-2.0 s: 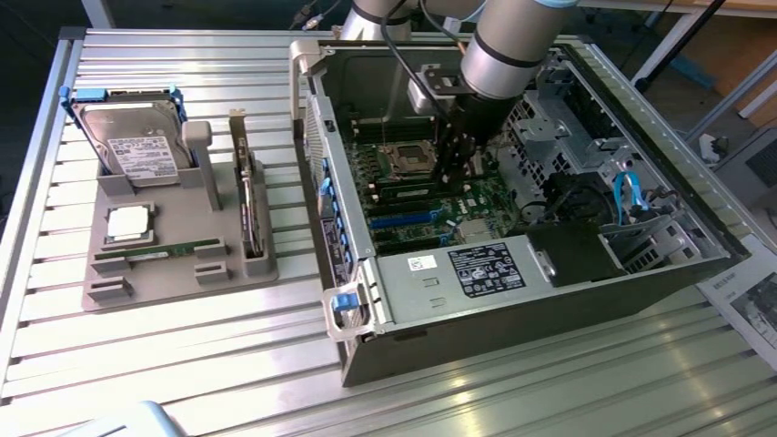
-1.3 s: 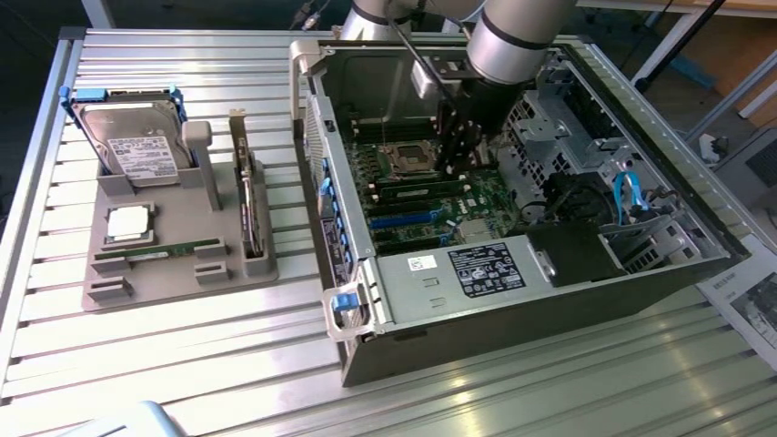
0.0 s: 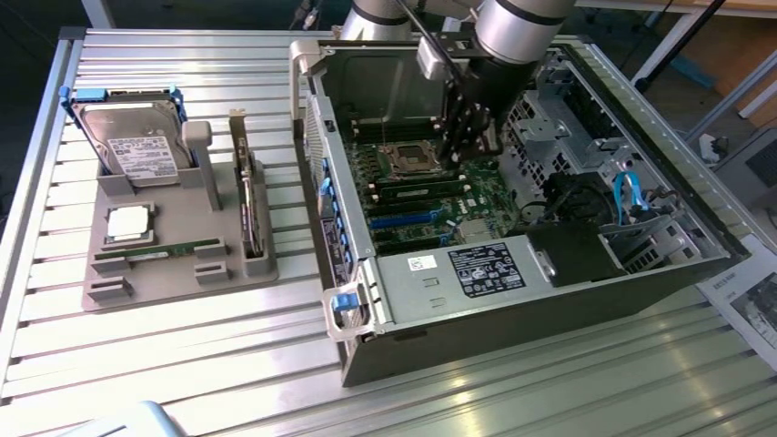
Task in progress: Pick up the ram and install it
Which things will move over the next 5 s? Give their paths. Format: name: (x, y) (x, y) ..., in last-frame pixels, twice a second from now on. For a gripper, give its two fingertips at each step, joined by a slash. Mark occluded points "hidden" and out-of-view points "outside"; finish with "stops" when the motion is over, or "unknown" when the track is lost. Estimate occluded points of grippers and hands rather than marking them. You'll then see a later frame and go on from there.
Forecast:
gripper: (435, 216)/(436, 225) (437, 208)/(438, 217) (439, 200)/(440, 209) (441, 189)/(442, 198) (441, 188)/(442, 197) (441, 188)/(442, 197) (441, 189)/(442, 195) (442, 192)/(442, 192) (442, 192)/(442, 192) (443, 192)/(443, 192) (459, 193)/(459, 193)

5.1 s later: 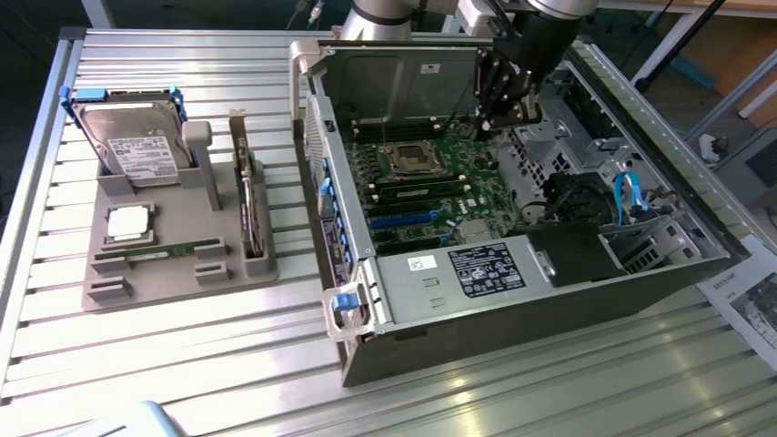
gripper: (462, 193)/(462, 193) (474, 193)/(474, 194) (477, 194)/(477, 194) (477, 194)/(477, 195) (475, 201)/(475, 201) (473, 207)/(474, 207) (472, 213)/(472, 213) (470, 220)/(470, 220) (469, 226)/(469, 226) (467, 230)/(467, 231) (466, 235)/(466, 235)

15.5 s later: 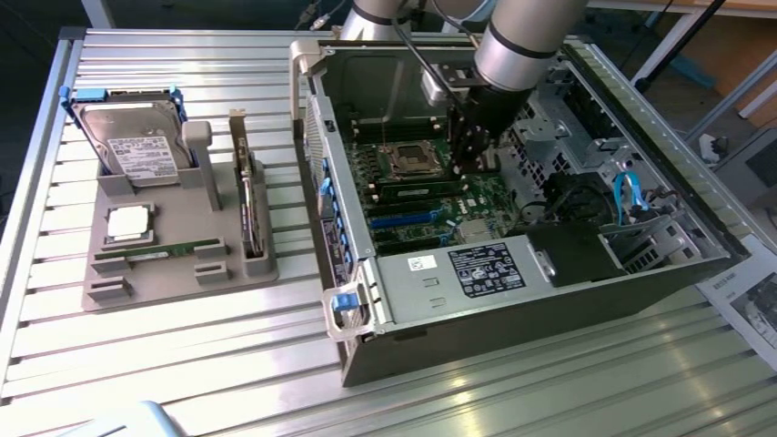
gripper: (444, 238)/(444, 238) (436, 238)/(436, 238) (423, 237)/(423, 237) (413, 237)/(413, 237) (410, 237)/(410, 237) (410, 237)/(410, 238) stops

